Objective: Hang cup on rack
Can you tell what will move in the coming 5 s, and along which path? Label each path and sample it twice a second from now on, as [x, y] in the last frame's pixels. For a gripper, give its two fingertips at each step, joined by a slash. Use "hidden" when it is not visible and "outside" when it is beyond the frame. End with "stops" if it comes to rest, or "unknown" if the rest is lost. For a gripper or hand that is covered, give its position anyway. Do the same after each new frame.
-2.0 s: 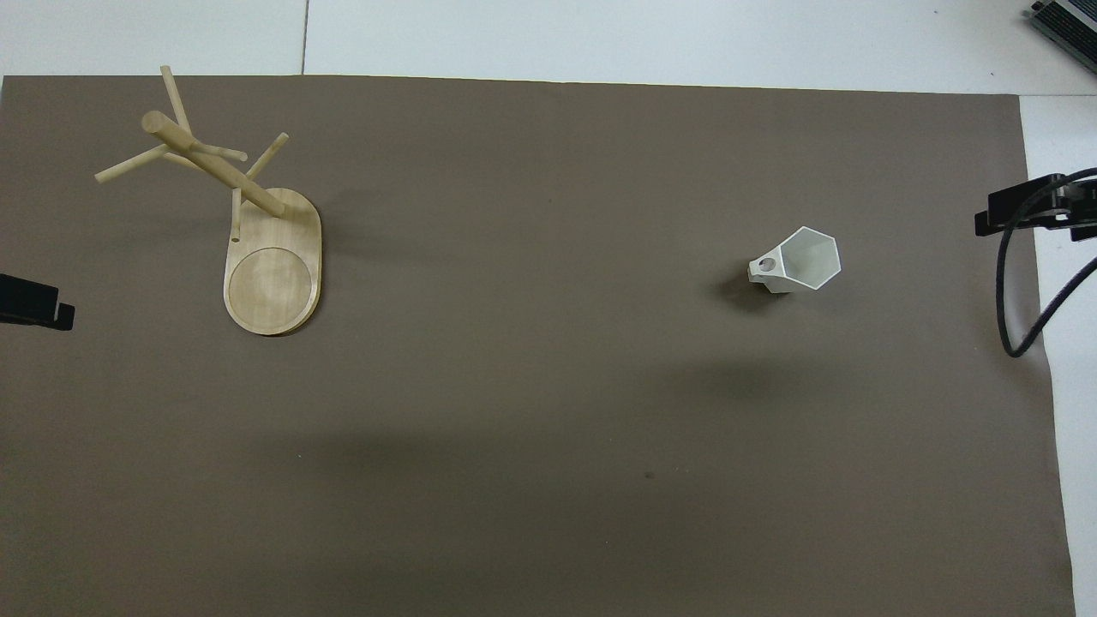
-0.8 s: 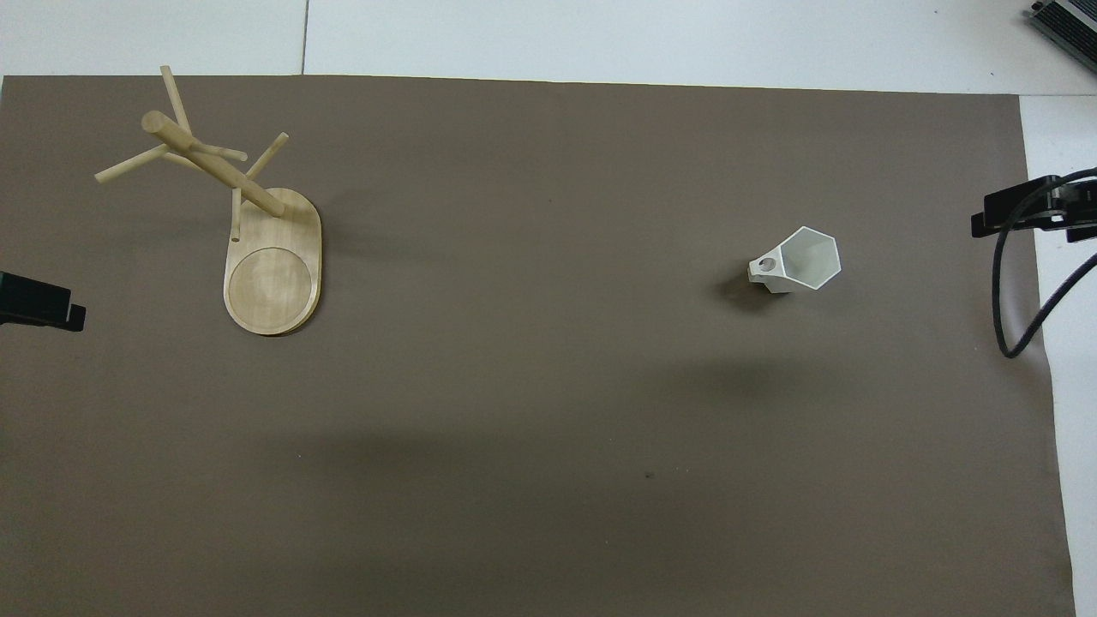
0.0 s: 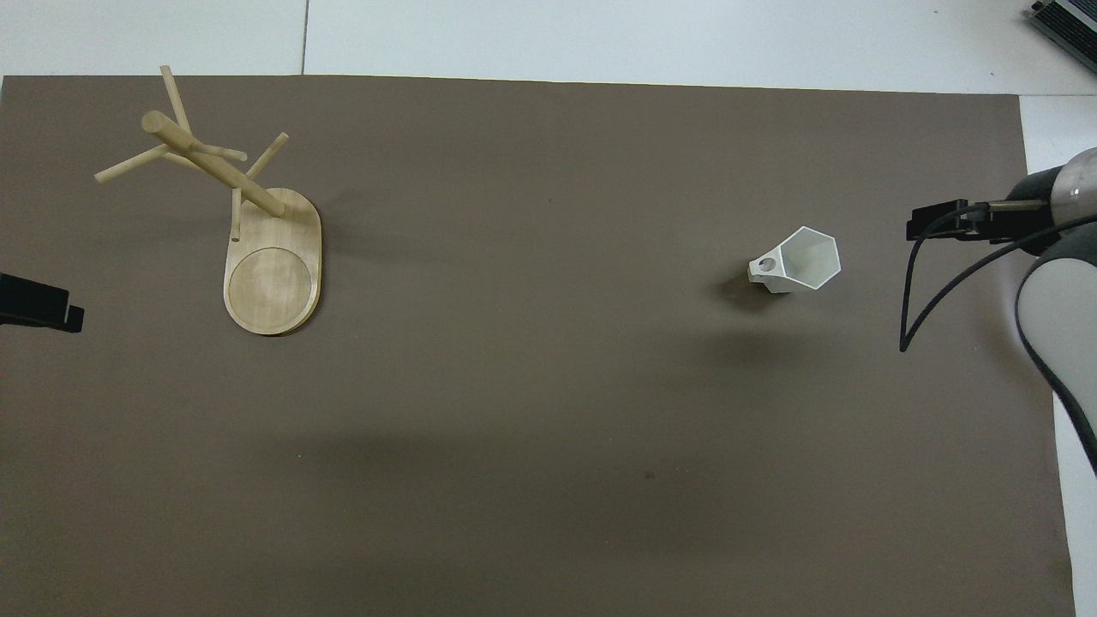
white faceted cup: [797, 260] [797, 260] [797, 260] [797, 260] [797, 260] [797, 260] [799, 259] [816, 253] [767, 244] [624, 258] [502, 267]
robot's left gripper: [70, 319]/outside [71, 319]/outside [79, 322]/outside [79, 322]/outside [76, 323]/outside [74, 316]/outside [73, 312]/outside [79, 311]/outside [78, 304]/outside [86, 301]/outside [115, 320]/[52, 260]
robot's right gripper: [992, 233]/[913, 230] [911, 247]/[844, 246] [888, 254]/[825, 253] [877, 257]/[815, 254] [868, 252]/[809, 248] [856, 255]/[804, 251] [833, 256]/[819, 255] [844, 253]/[842, 253] [811, 240]/[809, 240] [647, 259]/[644, 259] [539, 262]/[537, 262]

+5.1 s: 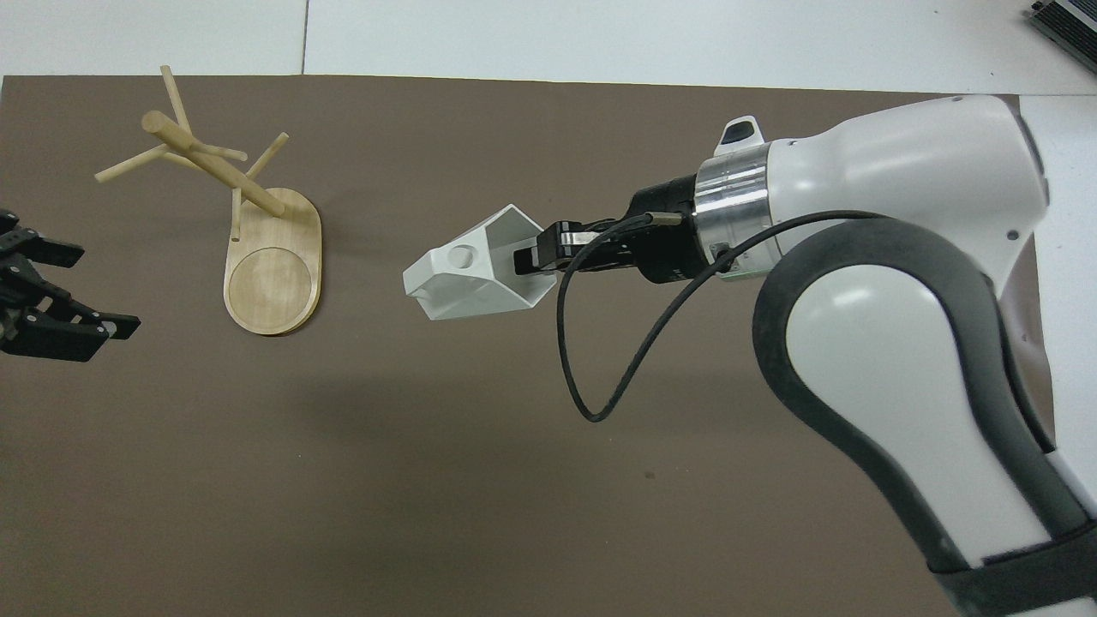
white faceted cup: [483, 267] [394, 269] [354, 263] [327, 271] [326, 264] [327, 262] [329, 259] [329, 260] [329, 266] stops
robot's left gripper: [125, 323]/[69, 257] [171, 325]/[128, 250] [225, 323]/[181, 248] [238, 349]/[206, 267] [264, 353]/[237, 267] [276, 336]/[250, 248] [285, 308]/[263, 221] [303, 328]/[288, 239] [305, 323]/[292, 246] stops
robot's right gripper: [521, 263]/[519, 263] [439, 274]/[436, 274] [401, 271]/[399, 270] [374, 281]/[372, 280] [372, 276]/[369, 274] [375, 273]/[372, 272] [377, 271]/[375, 270] [377, 272]/[374, 271] stops

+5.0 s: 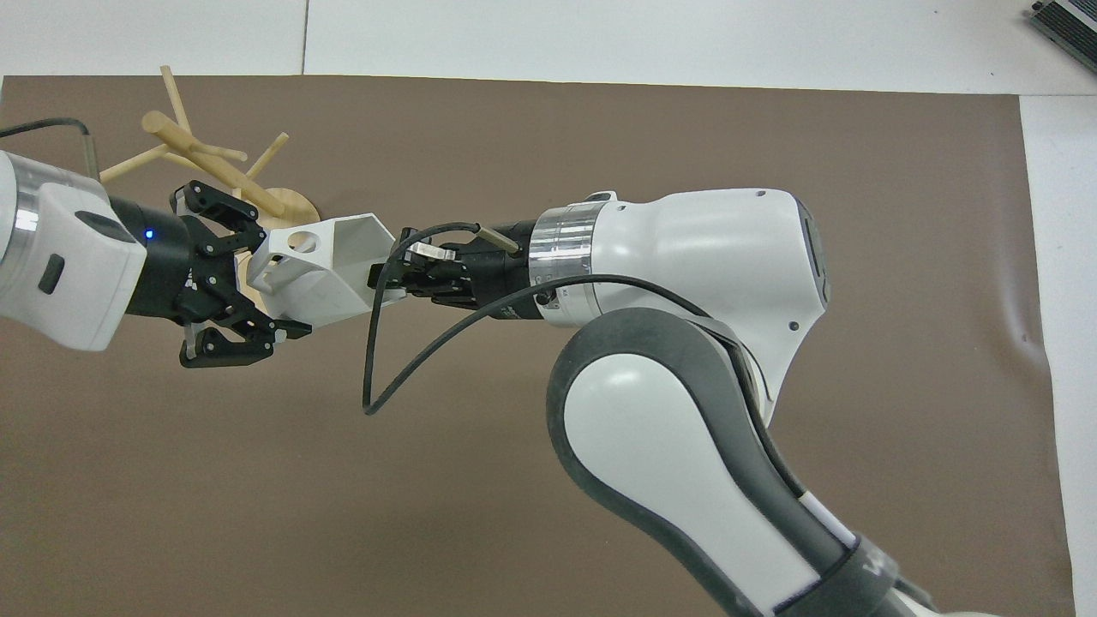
white faceted cup: [327, 271] [337, 282] [323, 286] [307, 278] [299, 262] [295, 249] [316, 228] [311, 207] [297, 193] [289, 187] [283, 179]
robot's left gripper: [301, 325]/[292, 256] [304, 337]/[296, 271] [294, 345]/[285, 283] [276, 339]/[260, 280] [287, 320]/[257, 270] [291, 307]/[248, 273] [319, 275]/[273, 252] [322, 255]/[274, 240] [319, 237]/[268, 230] [320, 232]/[270, 234] [322, 217]/[273, 226]
robot's right gripper: [377, 280]/[372, 277] [398, 275]/[359, 256] [439, 257]/[370, 229] [518, 224]/[442, 214] [686, 205]/[617, 211] [898, 162]/[828, 187] [964, 209]/[887, 223] [997, 224]/[912, 237] [995, 240]/[910, 249] [1011, 240]/[925, 245] [1039, 226]/[951, 228]

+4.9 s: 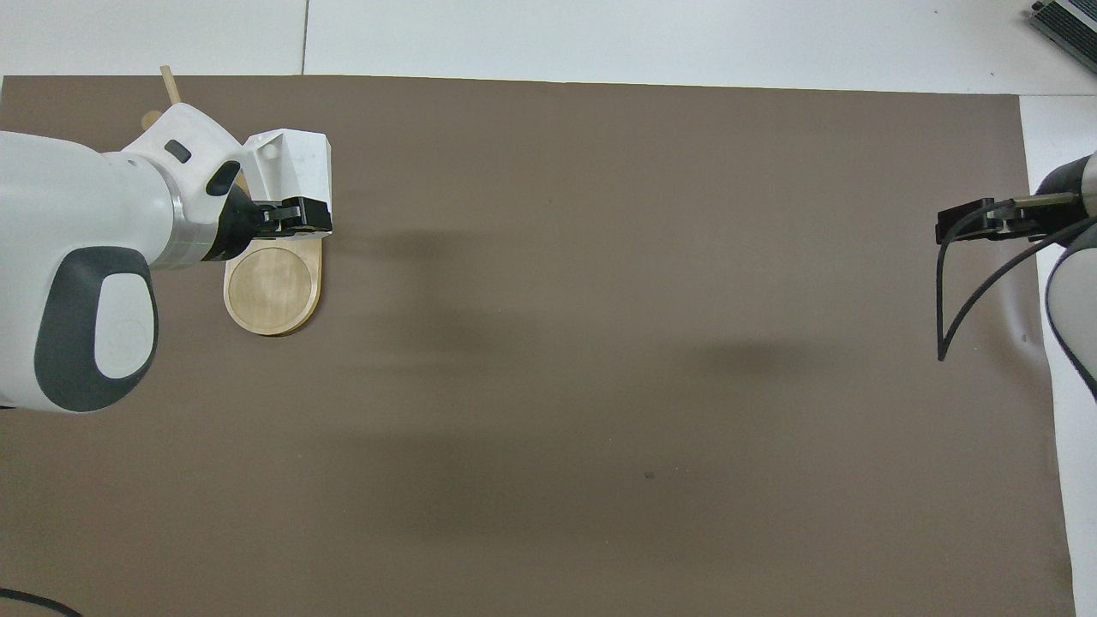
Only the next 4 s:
white faceted cup: [286, 180] [273, 175] [266, 175] [259, 174] [253, 170] [257, 163] [245, 170] stops
robot's left gripper: [323, 220]/[273, 228] [308, 211]/[261, 223] [302, 206]/[257, 222] [293, 201]/[252, 220] [286, 203]/[246, 223] [277, 220]/[217, 245] [227, 252]/[154, 260] [162, 265]/[75, 264] [99, 275]/outside
robot's right gripper: [1028, 231]/[941, 234] [1082, 204]/[990, 202] outside/[1087, 204] outside/[1092, 208] outside/[1045, 209] outside/[1023, 206] outside/[1025, 216] [1086, 255]/[987, 258] [1063, 270]/[968, 274]

